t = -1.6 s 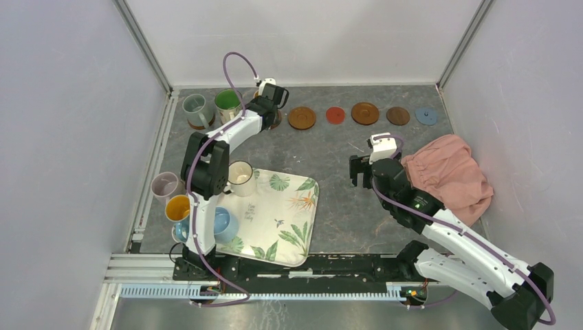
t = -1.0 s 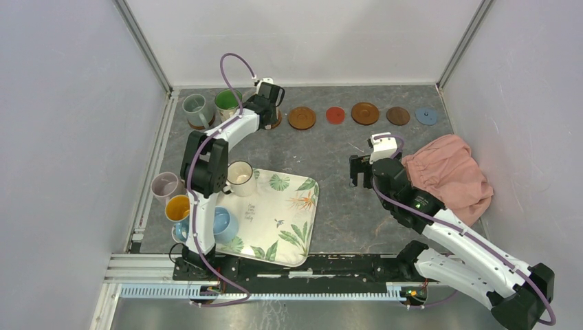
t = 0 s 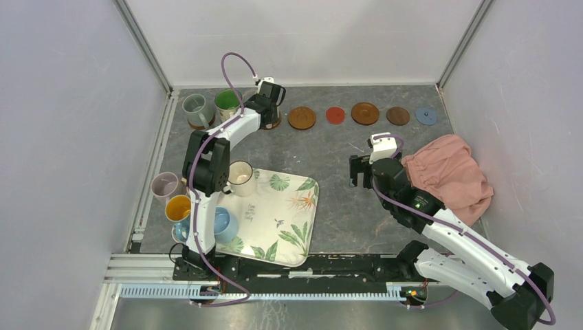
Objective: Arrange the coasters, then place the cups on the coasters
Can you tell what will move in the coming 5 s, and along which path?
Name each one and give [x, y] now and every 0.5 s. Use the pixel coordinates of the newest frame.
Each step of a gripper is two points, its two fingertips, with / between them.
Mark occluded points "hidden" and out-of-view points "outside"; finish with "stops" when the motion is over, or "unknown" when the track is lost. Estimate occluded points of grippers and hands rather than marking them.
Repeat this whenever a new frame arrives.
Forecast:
robot's left gripper: [266, 118]/[271, 117] [265, 118]/[270, 118] [264, 119]/[269, 119] [255, 114]/[275, 112] [253, 108]/[277, 105] [243, 132]/[268, 129] [230, 163]/[255, 158] [224, 176]/[248, 168] [224, 180]/[247, 171] [236, 183]/[259, 176] [235, 188]/[253, 183]

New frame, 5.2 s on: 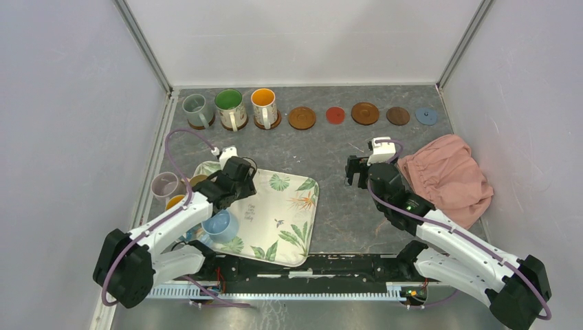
white mug with black rim: [243, 175] [245, 175] [248, 176] [266, 167] [288, 149] [304, 121] [305, 109] stops
robot's left gripper: [238, 190]/[252, 186] [243, 190]/[251, 188] [248, 190]/[252, 190] [261, 188]/[265, 188] [284, 167]/[288, 167] [301, 130]/[305, 130] [302, 118]/[305, 118] [301, 122]/[304, 122] [299, 121]/[303, 121] [295, 120]/[309, 120] [289, 118]/[313, 120]
robot's right gripper: [346, 166]/[373, 164] [346, 166]/[373, 164] [346, 167]/[373, 165] [346, 167]/[373, 165] [350, 167]/[377, 165] [360, 166]/[389, 165] stops

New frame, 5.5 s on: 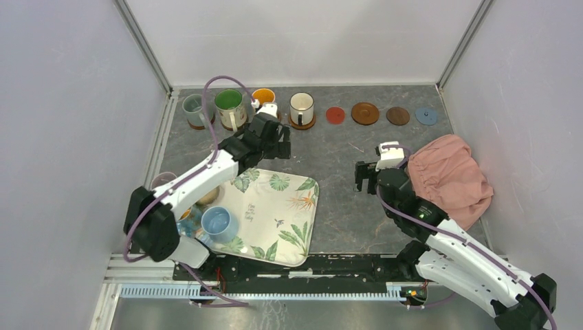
light blue mug: [220, 225] [220, 225] [220, 225] [220, 225] [220, 225] [222, 224] [238, 220] [249, 219] [258, 218] [262, 216] [263, 216]
robot's left gripper: [262, 147]/[287, 148] [235, 177]/[262, 174] [217, 200]/[242, 188] [203, 214]/[225, 195] [195, 218]/[214, 197] [201, 222]/[220, 201] [223, 212]/[242, 193] [236, 213]/[258, 198] [242, 220]/[267, 209] [248, 216]/[272, 207] [251, 218]/[277, 214]
robot's right gripper: [356, 171]/[383, 168] [348, 172]/[374, 167] [345, 174]/[372, 168] [346, 176]/[373, 170] [347, 176]/[373, 170] [348, 176]/[374, 170] [349, 176]/[375, 170] [350, 175]/[377, 170] stops

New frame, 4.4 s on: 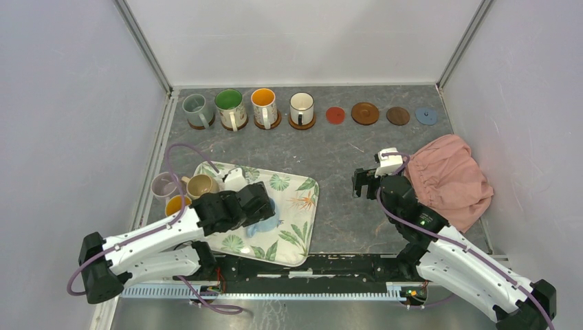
light blue mug: [261, 216] [263, 216] [264, 214] [266, 208] [267, 206] [272, 200] [299, 179] [327, 143] [340, 112] [339, 103] [339, 106]
robot's left gripper: [247, 217]/[272, 208] [251, 217]/[276, 212] [255, 222]/[278, 220] [264, 224]/[274, 224] [262, 224]/[267, 224] [265, 217]/[270, 217] [289, 195]/[294, 196] [320, 155]/[325, 156] [332, 122]/[337, 124] [332, 111]/[336, 112] [331, 118]/[336, 119]
robot's right gripper: [352, 177]/[379, 172] [353, 178]/[380, 173] [354, 179]/[381, 174] [354, 179]/[381, 174] [354, 180]/[380, 174] [355, 177]/[382, 172] [363, 167]/[392, 165] [377, 161]/[408, 162] [383, 161]/[415, 163] stops

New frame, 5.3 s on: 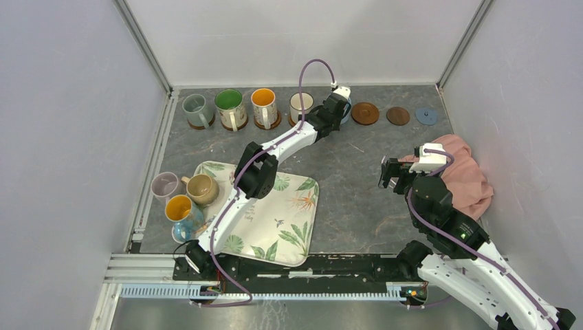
robot's left gripper: [331, 118]/[335, 120] [330, 118]/[335, 120] [331, 115]/[337, 117] [327, 109]/[340, 113] [318, 111]/[342, 117] [282, 137]/[308, 139] [237, 166]/[263, 159] [206, 195]/[230, 178] [188, 189]/[208, 169] [176, 176]/[193, 155] [181, 181]/[197, 161]
robot's right gripper: [382, 163]/[413, 164] [382, 163]/[413, 164] [382, 163]/[413, 164] [382, 163]/[413, 163] [378, 165]/[409, 165] [370, 167]/[400, 166] [363, 169]/[392, 167] stops

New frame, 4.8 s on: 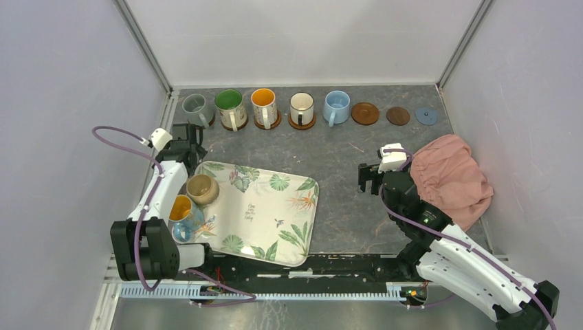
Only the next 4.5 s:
round tan mug: [201, 189] [202, 188] [209, 187] [231, 185] [251, 188] [255, 190] [255, 192] [260, 194] [271, 197] [274, 195]
robot's left gripper: [179, 177]/[195, 157] [182, 185]/[199, 166] [190, 181]/[207, 163] [215, 179]/[236, 164] [239, 184]/[262, 172] [235, 169]/[259, 159] [244, 172]/[267, 166] [245, 186]/[268, 182] [256, 203]/[279, 200] [271, 214]/[293, 212]
robot's right gripper: [359, 171]/[387, 166] [359, 171]/[388, 166] [359, 171]/[388, 166] [360, 171]/[389, 166] [361, 172]/[390, 168] [360, 173]/[389, 168] [362, 172]/[390, 168] [361, 172]/[390, 168] [355, 176]/[383, 170] [350, 180]/[376, 174]

